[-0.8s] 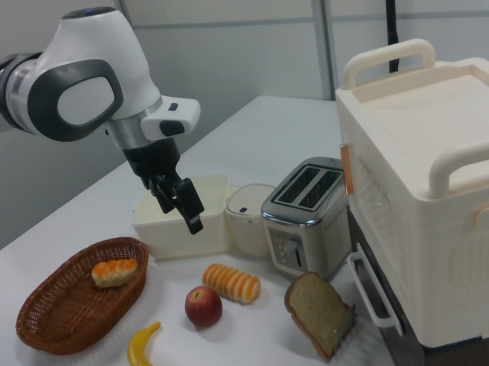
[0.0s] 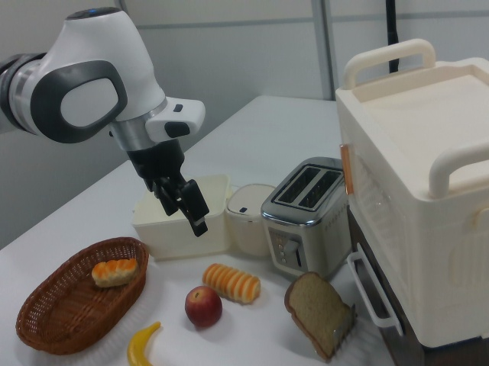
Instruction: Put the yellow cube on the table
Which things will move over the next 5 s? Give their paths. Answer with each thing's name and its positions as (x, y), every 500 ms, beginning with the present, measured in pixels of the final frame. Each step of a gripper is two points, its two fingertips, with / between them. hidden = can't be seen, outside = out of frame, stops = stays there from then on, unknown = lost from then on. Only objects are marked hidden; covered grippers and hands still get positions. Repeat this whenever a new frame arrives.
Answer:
yellow cube: hidden hidden hidden hidden hidden hidden hidden hidden hidden (260, 323) (283, 342)
gripper: (202, 233)/(176, 214) (251, 299)/(228, 264) outside/(301, 337) outside outside outside outside outside (287, 359)/(269, 338) (262, 314)/(244, 297) (264, 301)/(239, 276)

